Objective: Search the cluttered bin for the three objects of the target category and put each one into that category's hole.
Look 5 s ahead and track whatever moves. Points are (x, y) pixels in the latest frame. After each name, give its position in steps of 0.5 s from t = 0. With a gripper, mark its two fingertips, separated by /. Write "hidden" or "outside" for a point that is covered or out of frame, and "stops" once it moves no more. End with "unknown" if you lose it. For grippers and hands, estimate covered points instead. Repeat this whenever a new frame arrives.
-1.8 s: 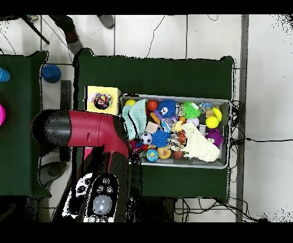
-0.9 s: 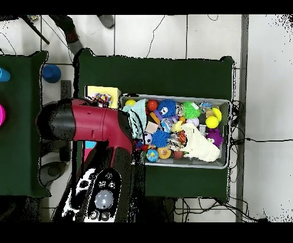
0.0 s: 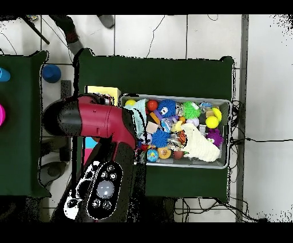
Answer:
gripper: (106, 96)/(106, 96) (104, 97)/(104, 97) (105, 97)/(105, 97) (106, 97)/(106, 97) (105, 97)/(105, 97) (106, 98)/(106, 98) (106, 95)/(106, 95) (106, 92)/(106, 92) (106, 91)/(106, 91) (108, 92)/(108, 92) (114, 93)/(114, 93)

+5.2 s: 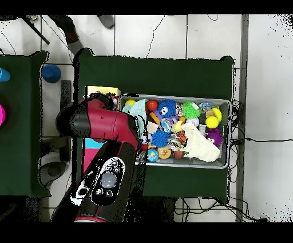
gripper: (114, 93)/(114, 93) (115, 95)/(115, 95) (115, 96)/(115, 96) (113, 97)/(113, 97) (111, 97)/(111, 97) (110, 98)/(110, 98) (110, 98)/(110, 98) (110, 99)/(110, 99) (110, 99)/(110, 99) (107, 100)/(107, 100) (106, 102)/(106, 102)

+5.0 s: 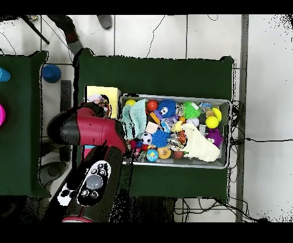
gripper: (106, 102)/(106, 102) (106, 103)/(106, 103) (107, 104)/(107, 104) (107, 104)/(107, 104) (106, 104)/(106, 104) (105, 103)/(105, 103) (104, 101)/(104, 101) (104, 101)/(104, 101) (104, 101)/(104, 101) (103, 98)/(103, 98) (102, 96)/(102, 96)

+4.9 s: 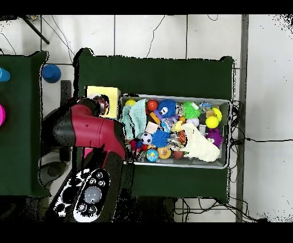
gripper: (102, 97)/(102, 97) (101, 94)/(101, 94) (100, 98)/(100, 98) (101, 102)/(101, 102) (101, 104)/(101, 104) (103, 103)/(103, 103) (111, 101)/(111, 101) (116, 102)/(116, 102) (130, 99)/(130, 99) (149, 97)/(149, 97) (143, 95)/(143, 95)

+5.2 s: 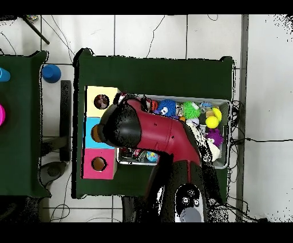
gripper: (138, 95)/(138, 95) (132, 96)/(132, 96) (132, 96)/(132, 96) (132, 97)/(132, 97) (130, 97)/(130, 97) (126, 97)/(135, 97) (126, 97)/(136, 98) (134, 98)/(145, 98) (143, 98)/(154, 99) (160, 94)/(171, 96) (171, 92)/(182, 94)

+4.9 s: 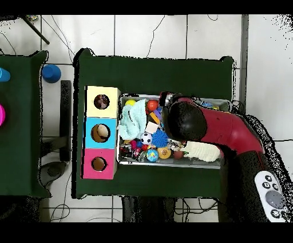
gripper: (171, 93)/(181, 94) (170, 92)/(180, 93) (170, 92)/(180, 92) (176, 95)/(186, 96) (176, 98)/(186, 98) (174, 102)/(184, 102) (174, 109)/(183, 108) (184, 112)/(193, 112) (189, 117)/(198, 116) (184, 119)/(193, 118) (178, 122)/(186, 120)

